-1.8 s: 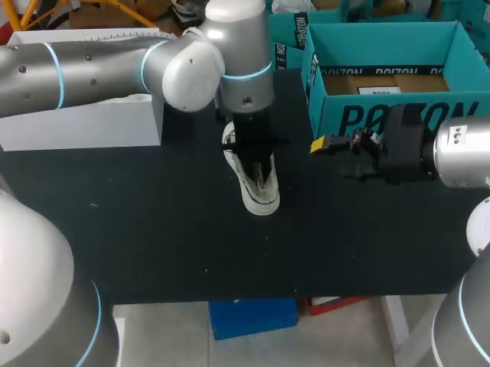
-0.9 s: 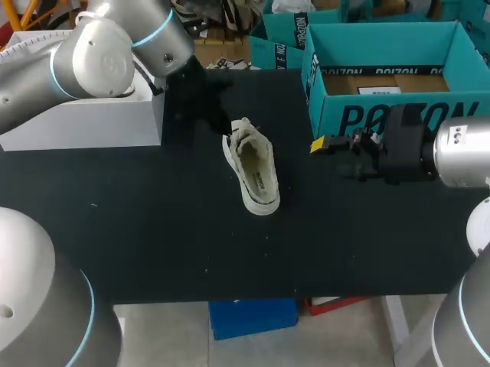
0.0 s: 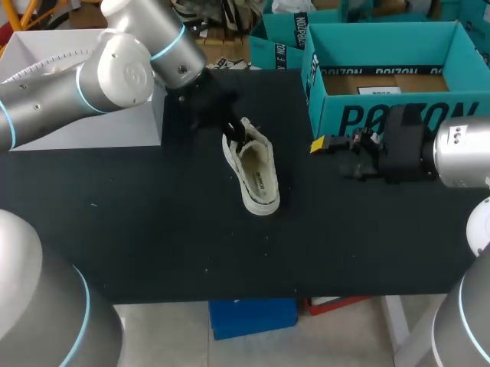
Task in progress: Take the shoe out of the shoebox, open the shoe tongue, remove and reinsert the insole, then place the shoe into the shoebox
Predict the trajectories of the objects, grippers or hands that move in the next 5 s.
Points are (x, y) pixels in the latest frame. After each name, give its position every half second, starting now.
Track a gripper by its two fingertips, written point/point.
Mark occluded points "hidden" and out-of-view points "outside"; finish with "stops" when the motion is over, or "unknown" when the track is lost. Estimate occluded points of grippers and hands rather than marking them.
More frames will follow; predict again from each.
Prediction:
robot's left gripper: (246, 142)/(246, 142) (242, 150)/(242, 150) (231, 140)/(231, 140) (218, 132)/(205, 143) (196, 125)/(169, 154) (190, 129)/(167, 160) (189, 119)/(172, 147) (160, 115)/(153, 145) (149, 116)/(147, 149) stops
robot's right gripper: (313, 149)/(336, 170) (313, 149)/(336, 170) (313, 149)/(336, 170) (313, 149)/(336, 170) (313, 149)/(336, 170) (313, 149)/(336, 170) (313, 149)/(336, 170) (313, 149)/(336, 170) (313, 149)/(336, 170) (307, 148)/(333, 163) (290, 130)/(324, 135)

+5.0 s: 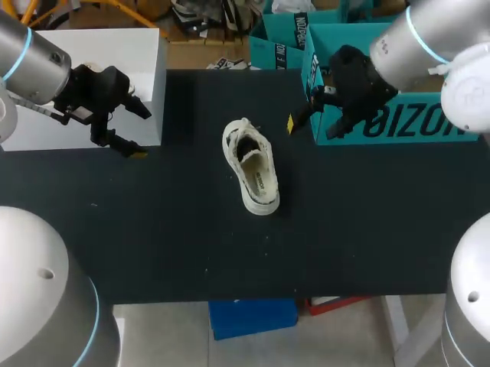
robot's right gripper: (290, 130)/(324, 135) (279, 119)/(316, 116) (278, 116)/(317, 110) (269, 123)/(308, 117) (263, 134)/(300, 128) (265, 141)/(283, 137) (262, 145)/(278, 143) (262, 153)/(279, 150) (263, 157)/(278, 155) (265, 162)/(281, 160) (267, 165)/(271, 165)

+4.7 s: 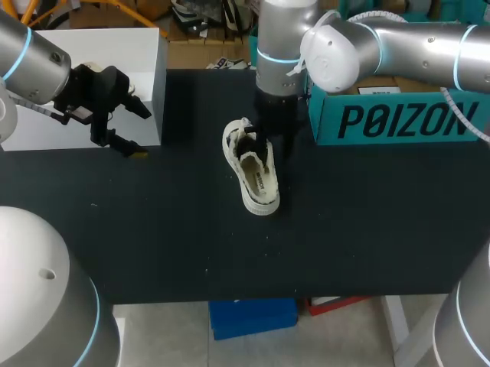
black and white canvas sneaker: (251, 166) (252, 166) (253, 165) (253, 165) (252, 152) (256, 134) (278, 121) (286, 117) (302, 101) (322, 80) (332, 75)
robot's right gripper: (264, 163)/(279, 161) (269, 165)/(269, 165) (269, 165)/(269, 165) (269, 165)/(269, 165) (267, 158)/(268, 158) (271, 125)/(271, 125) (293, 105)/(293, 105) (293, 105)/(293, 104) (320, 67)/(320, 66) (325, 63)/(325, 62) (334, 58)/(334, 58)

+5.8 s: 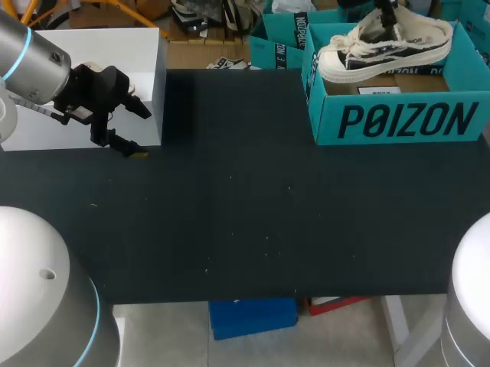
black and white canvas sneaker: (385, 47) (396, 51) (396, 63) (392, 74) (389, 86) (386, 97) (385, 104) stops
robot's right gripper: (391, 31)/(391, 31) (401, 37)/(401, 37) (401, 51)/(401, 50) (396, 63)/(396, 62) (394, 80)/(394, 79) (392, 91)/(392, 91) (391, 98)/(390, 93) (397, 95)/(393, 77) (404, 68)/(403, 48) (390, 54)/(391, 33) (366, 78)/(366, 54)

